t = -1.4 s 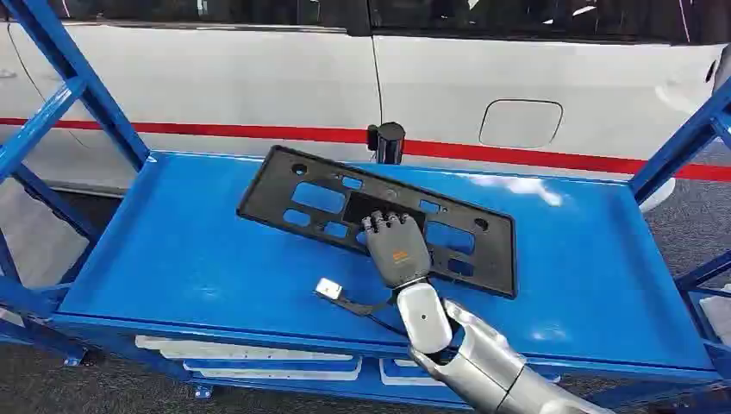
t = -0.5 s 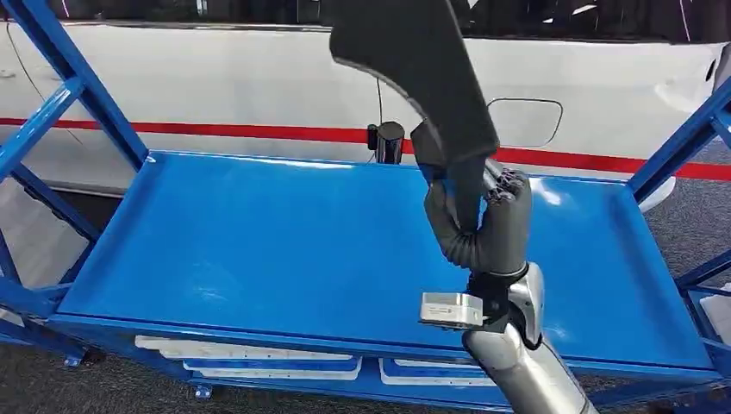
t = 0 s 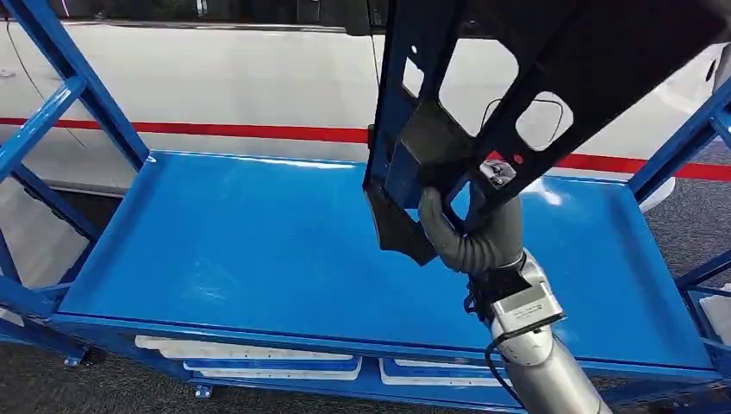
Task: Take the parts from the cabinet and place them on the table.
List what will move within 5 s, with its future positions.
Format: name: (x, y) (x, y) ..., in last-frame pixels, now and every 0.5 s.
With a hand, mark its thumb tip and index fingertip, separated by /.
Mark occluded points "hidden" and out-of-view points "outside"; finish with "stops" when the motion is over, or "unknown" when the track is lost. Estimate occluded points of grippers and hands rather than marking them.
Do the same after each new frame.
black license plate holder: (505, 89) (505, 87) (505, 84) (504, 81) (503, 74) (503, 71) (505, 73) (514, 82) (513, 83) (511, 84) (521, 75)
right robot hand: (429, 191)/(477, 169) (436, 184)/(483, 163) (443, 177)/(489, 157) (448, 169)/(494, 150) (451, 161)/(495, 142) (450, 159)/(495, 140) (451, 159)/(496, 142) (456, 170)/(501, 152) (459, 168)/(504, 151) (455, 168)/(500, 151) (467, 156)/(511, 140)

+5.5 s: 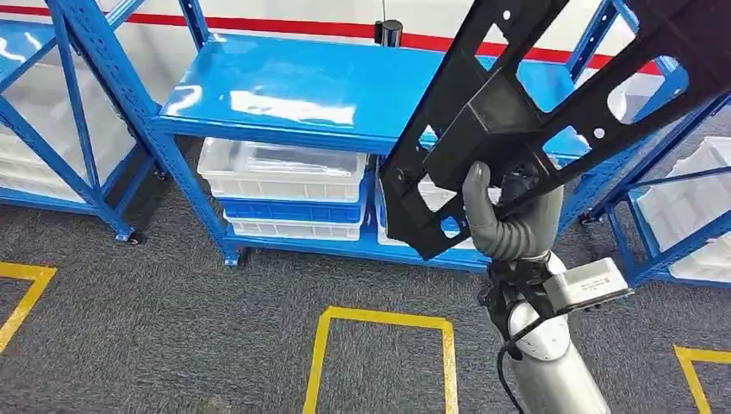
black license plate holder: (533, 82) (551, 104) (563, 122) (566, 131) (566, 136) (563, 138) (559, 136) (545, 143) (532, 150) (527, 174) (524, 203)
right robot hand: (479, 164)/(522, 150) (484, 190)/(528, 176) (487, 211)/(531, 197) (486, 220)/(530, 206) (483, 225)/(527, 210) (479, 227)/(522, 212) (473, 226)/(516, 212) (469, 234)/(512, 218) (466, 241)/(508, 224) (465, 261)/(507, 243) (465, 284)/(506, 265)

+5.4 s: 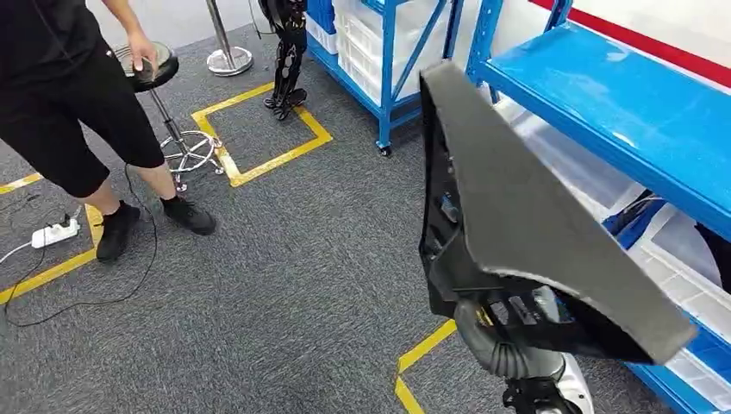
black license plate holder: (522, 226) (530, 232) (536, 236) (534, 230) (537, 226) (532, 222) (535, 215) (535, 213) stops
right robot hand: (465, 303)/(506, 282) (466, 303)/(508, 281) (465, 302)/(508, 280) (459, 299)/(502, 278) (461, 298)/(505, 277) (458, 297)/(502, 277) (461, 294)/(506, 275) (460, 293)/(504, 273) stops

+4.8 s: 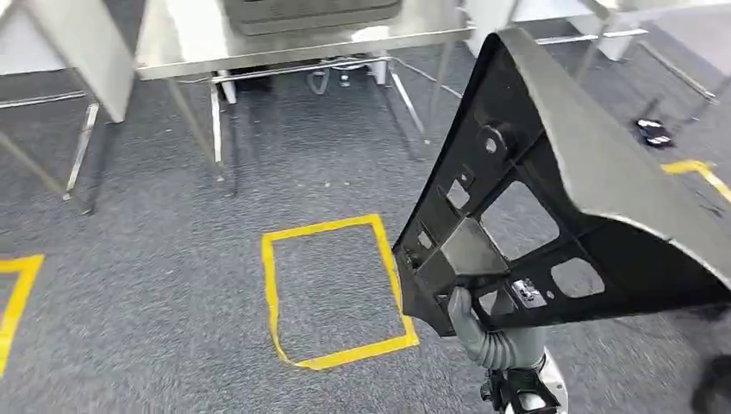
black license plate holder: (530, 207) (536, 205) (537, 200) (537, 198) (536, 199) (540, 196) (541, 197) (541, 198) (548, 202) stops
right robot hand: (459, 288)/(504, 270) (464, 287)/(508, 269) (467, 285)/(511, 268) (467, 282)/(511, 265) (466, 284)/(509, 266) (471, 281)/(514, 265) (472, 281)/(515, 265) (472, 283)/(514, 266) (478, 282)/(520, 266) stops

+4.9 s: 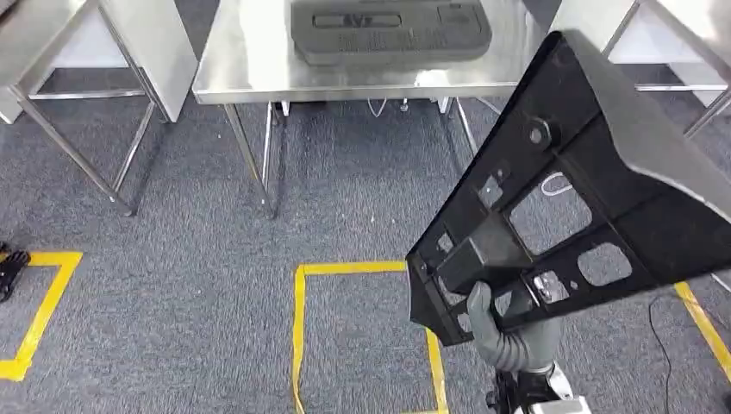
black license plate holder: (549, 202) (551, 203) (549, 202) (548, 200) (550, 201) (549, 202) (544, 203) (548, 200) (523, 199) (488, 191) (433, 167)
right robot hand: (480, 284)/(523, 268) (481, 284)/(524, 268) (480, 282)/(523, 266) (479, 281)/(522, 265) (482, 282)/(524, 266) (480, 283)/(523, 267) (477, 284)/(520, 268) (481, 282)/(523, 266) (463, 282)/(504, 264) (445, 263)/(474, 243) (428, 214)/(431, 194)

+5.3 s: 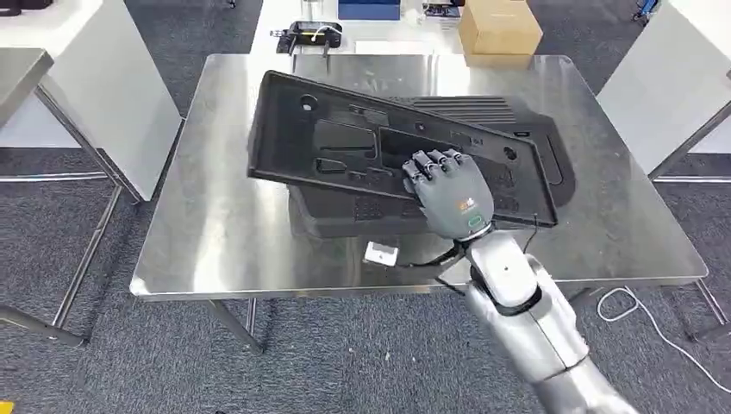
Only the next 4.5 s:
black license plate holder: (400, 153) (493, 165) (506, 173) (499, 180) (490, 187) (481, 193) stops
right robot hand: (418, 185)/(405, 165) (489, 181)/(479, 162) (499, 189)/(487, 172) (490, 203)/(479, 183) (473, 227)/(467, 187) (457, 252)/(456, 191) (434, 249)/(436, 192) (421, 249)/(422, 178) (539, 341)/(481, 197) (644, 404)/(612, 245)

